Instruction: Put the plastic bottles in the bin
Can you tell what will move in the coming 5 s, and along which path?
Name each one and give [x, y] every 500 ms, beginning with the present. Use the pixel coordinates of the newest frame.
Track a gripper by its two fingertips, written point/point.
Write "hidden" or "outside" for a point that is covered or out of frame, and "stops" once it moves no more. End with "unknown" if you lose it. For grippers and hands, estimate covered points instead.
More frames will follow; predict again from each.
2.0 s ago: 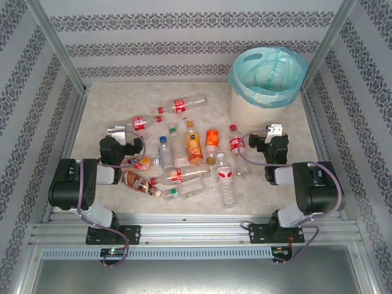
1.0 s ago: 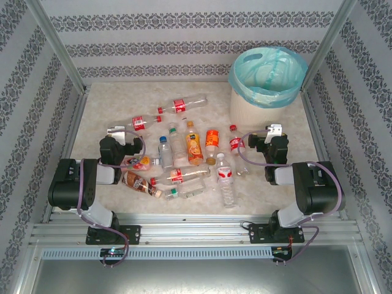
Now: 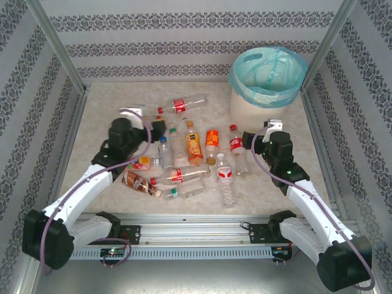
clear cola bottle with red cap: [238, 151] [238, 151] [237, 150] [237, 148] [229, 139] [216, 124] [202, 122] [199, 121] [202, 134] [210, 122] [240, 83]
robot's left gripper: [146, 118]/[162, 120] [188, 151]/[203, 155] [192, 154]/[206, 157] [190, 153]/[205, 155] [190, 145]/[205, 150] [197, 145]/[208, 157] [207, 143]/[212, 158] [209, 143]/[211, 152] [204, 154]/[206, 165] [200, 151]/[205, 168] [186, 126]/[202, 143]
robot's right gripper: [247, 132]/[266, 133] [237, 149]/[256, 150] [230, 150]/[249, 150] [230, 150]/[244, 151] [229, 139]/[241, 139] [213, 131]/[222, 129] [200, 128]/[206, 123] [193, 131]/[203, 120] [192, 127]/[200, 114] [195, 124]/[203, 114] [238, 57]/[254, 54]

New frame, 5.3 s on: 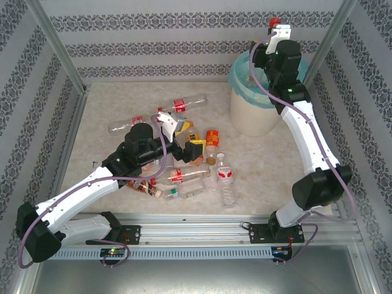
clear cola bottle with red cap: [262, 55] [258, 67] [256, 76] [255, 84] [258, 91] stops
robot's left gripper: [190, 125]/[205, 141] [192, 127]/[207, 142] [193, 129]/[209, 143] [194, 130]/[210, 144] [194, 131]/[210, 144] [189, 136]/[204, 148] [184, 167]/[197, 176] [209, 183]/[226, 189] [221, 185]/[240, 191] [218, 185]/[236, 192] [222, 190]/[239, 196]
robot's right gripper: [257, 42]/[272, 42] [254, 55]/[267, 55] [248, 67]/[260, 67] [246, 65]/[263, 65] [247, 61]/[266, 61] [246, 47]/[268, 47] [223, 99]/[242, 96] [258, 132]/[279, 134] [258, 140]/[278, 142] [256, 141]/[275, 143] [256, 141]/[275, 144]

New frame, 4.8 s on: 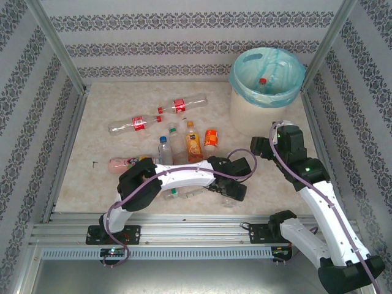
water bottle with white cap and red-white label: [226, 181] [226, 178] [227, 174] [226, 158] [225, 142] [224, 135] [230, 110] [246, 74] [258, 68] [258, 77] [258, 83]
robot's left gripper: [220, 190]/[238, 196] [224, 190]/[238, 196] [228, 184]/[241, 190] [217, 170]/[230, 176] [216, 145]/[227, 155] [213, 145]/[224, 156] [213, 122]/[233, 139] [207, 103]/[230, 118] [211, 107]/[232, 124] [209, 110]/[230, 125] [207, 110]/[228, 123]
robot's right gripper: [256, 141]/[275, 143] [255, 140]/[275, 143] [258, 134]/[278, 137] [258, 121]/[277, 123] [235, 105]/[250, 105] [228, 102]/[236, 102] [233, 78]/[240, 78] [260, 26]/[269, 26] [264, 31]/[273, 31] [265, 51]/[272, 52] [259, 57]/[273, 58]

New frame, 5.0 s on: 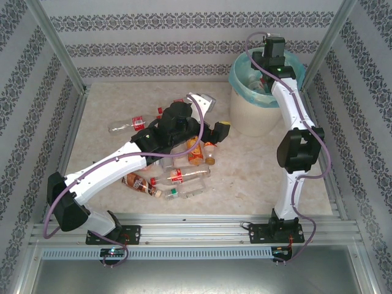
clear cola bottle with red cap: [134, 124] [134, 124] [134, 124] [134, 125] [133, 125] [132, 125] [133, 126] [132, 126] [133, 128] [133, 123] [132, 116]
robot's left gripper: [207, 110]/[228, 123] [194, 109]/[216, 119] [136, 94]/[159, 96] [126, 108]/[143, 114] [125, 121]/[140, 128] [122, 127]/[136, 134] [122, 132]/[133, 137] [119, 118]/[130, 123] [122, 124]/[135, 129] [126, 135]/[136, 139] [127, 134]/[135, 137]
robot's right gripper: [259, 57]/[273, 58] [255, 48]/[268, 49] [229, 43]/[245, 42] [181, 88]/[193, 84] [173, 102]/[185, 97] [172, 104]/[184, 98] [172, 104]/[185, 98] [176, 101]/[189, 96] [182, 101]/[195, 96] [183, 104]/[196, 99] [185, 104]/[198, 99]

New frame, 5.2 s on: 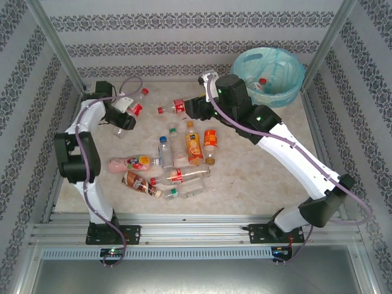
clear cola bottle with red cap: [132, 114] [161, 112] [190, 110] [191, 110] [196, 108] [208, 99] [254, 58] [274, 66] [276, 83] [275, 85] [275, 87]
robot's left gripper: [125, 123]/[133, 126] [156, 96]/[164, 103] [191, 116]/[195, 126] [193, 118]/[197, 128] [192, 116]/[199, 132] [189, 105]/[200, 125] [177, 95]/[192, 118] [175, 94]/[192, 116] [179, 97]/[196, 115] [181, 99]/[198, 115] [184, 100]/[200, 116]
robot's right gripper: [187, 103]/[201, 98] [208, 85]/[222, 82] [209, 87]/[220, 84] [201, 84]/[207, 82] [203, 83]/[208, 82] [220, 74]/[226, 73] [266, 31]/[275, 31] [280, 38]/[289, 38] [278, 63]/[285, 63] [273, 77]/[280, 78] [271, 56]/[288, 58]

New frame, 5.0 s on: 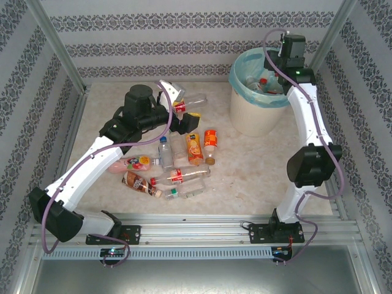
clear bottle with green neck band: [186, 190] [186, 190] [186, 190] [189, 187] [193, 184] [195, 184] [198, 176] [201, 166] [206, 156] stops
robot's left gripper: [184, 100]/[200, 116] [186, 116]/[199, 130] [185, 181]/[191, 197] [184, 184]/[192, 198] [190, 177]/[198, 191] [189, 186]/[196, 198] [193, 183]/[199, 193] [200, 164]/[206, 176] [209, 154]/[213, 169] [210, 156]/[213, 172] [210, 156]/[212, 173]
robot's right gripper: [272, 57]/[288, 59] [241, 59]/[260, 57] [229, 110]/[245, 106] [236, 115]/[253, 112] [236, 116]/[253, 114] [237, 118]/[253, 115] [238, 119]/[254, 116] [231, 116]/[245, 110] [225, 136]/[235, 118] [214, 153]/[216, 129] [202, 160]/[200, 138]

